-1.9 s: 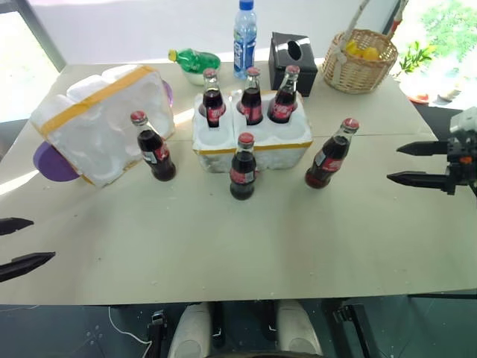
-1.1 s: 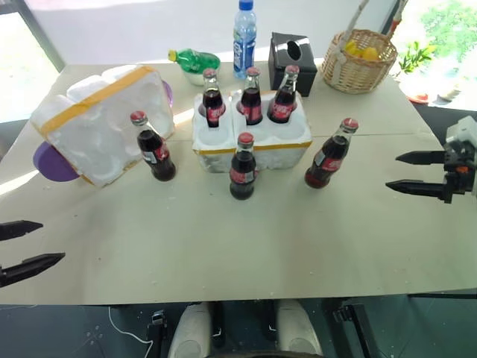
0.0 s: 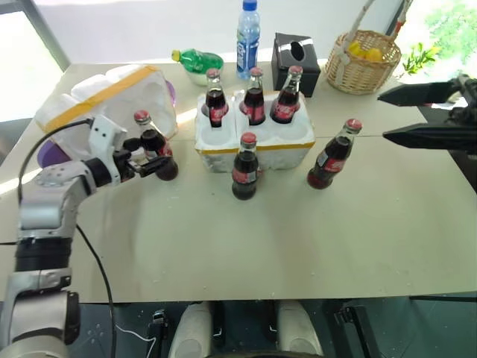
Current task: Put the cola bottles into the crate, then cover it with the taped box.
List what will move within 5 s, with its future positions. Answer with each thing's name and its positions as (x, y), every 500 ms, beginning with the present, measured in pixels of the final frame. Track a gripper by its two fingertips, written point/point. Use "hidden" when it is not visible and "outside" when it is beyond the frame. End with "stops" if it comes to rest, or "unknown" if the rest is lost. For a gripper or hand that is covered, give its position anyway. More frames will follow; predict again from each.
glass cola bottle: (154, 148) (157, 157) (182, 69) (203, 99) (217, 124) stops
glass cola bottle: (244, 168) (244, 168) (244, 168) (244, 168) (244, 168) (244, 168) (245, 167) (257, 146) (278, 73) (270, 93) (262, 114)
left gripper: (147, 139)/(171, 158) (160, 149)/(180, 167) (195, 70)/(214, 86) (212, 95)/(226, 114) (212, 106)/(229, 129) (185, 131)/(191, 164) (190, 152)/(197, 188) (186, 145)/(195, 181) (190, 137)/(200, 173) (198, 138)/(207, 174) (206, 138)/(214, 174)
right gripper: (376, 98)/(382, 134) (367, 92)/(368, 128) (364, 97)/(361, 132) (352, 98)/(344, 134) (327, 110)/(315, 147) (276, 171)/(257, 192) (259, 169)/(238, 182) (256, 147)/(235, 159) (280, 82)/(259, 95) (318, 108)/(294, 124) (355, 135)/(328, 152)

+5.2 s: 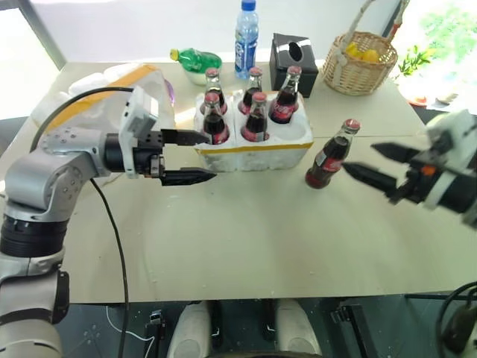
glass cola bottle: (331, 156) (331, 156) (335, 154) (334, 108) (313, 94) (305, 108) (297, 122) stops
white foam box with yellow tape and purple handles: (105, 124) (105, 124) (105, 124) (105, 124) (105, 124) (105, 124) (105, 124) (109, 121) (119, 95) (180, 14) (270, 64)
left gripper: (209, 139)/(217, 175) (216, 137)/(223, 174) (218, 136)/(226, 175) (211, 135)/(219, 173) (165, 138)/(178, 169) (90, 145)/(110, 167) (15, 153)/(42, 164) (65, 147)/(82, 169) (81, 127)/(87, 135) (128, 22)/(132, 31) (192, 47)/(195, 55)
right gripper: (370, 145)/(341, 164) (354, 157)/(326, 162) (334, 148)/(310, 154) (323, 105)/(301, 115) (311, 83)/(293, 100) (321, 82)/(308, 106) (330, 81)/(323, 112) (339, 93)/(327, 124) (364, 98)/(349, 128) (395, 108)/(375, 134) (403, 106)/(381, 130)

